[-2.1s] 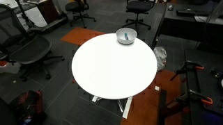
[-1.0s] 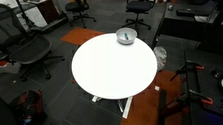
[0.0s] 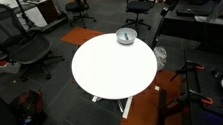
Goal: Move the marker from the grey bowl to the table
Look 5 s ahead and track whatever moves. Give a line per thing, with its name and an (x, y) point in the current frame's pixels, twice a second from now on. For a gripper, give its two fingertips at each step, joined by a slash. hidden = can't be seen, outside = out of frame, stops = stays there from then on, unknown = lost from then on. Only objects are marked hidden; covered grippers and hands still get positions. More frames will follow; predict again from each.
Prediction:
gripper: (170, 9)/(162, 15) (155, 9)/(144, 12) (145, 13)/(133, 14) (140, 20)/(128, 21) (138, 26)/(127, 27) (134, 27)/(124, 28) (133, 31)/(123, 32) (132, 33)/(122, 34) (132, 34)/(122, 35) (129, 36)/(124, 36) (128, 36)/(126, 37)

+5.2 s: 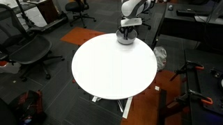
teal and black marker: (126, 36) (126, 31) (126, 27) (128, 31) (131, 40) (132, 46) (132, 51) (130, 55) (129, 57) (128, 60) (128, 60)
gripper: (127, 36)/(125, 36) (124, 29)/(122, 29) (125, 24)/(123, 24) (126, 27)/(124, 28) (128, 38)/(127, 39) (130, 44)/(128, 45) (130, 47)/(128, 49) (128, 52)/(126, 54) (129, 51)/(122, 56) (128, 42)/(118, 48) (133, 25)/(124, 32)

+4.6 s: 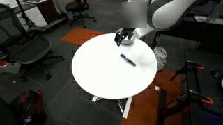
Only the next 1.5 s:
gripper: (128, 39)/(119, 45) (135, 22)/(126, 29) (141, 13)/(134, 20) (142, 11)/(136, 19)

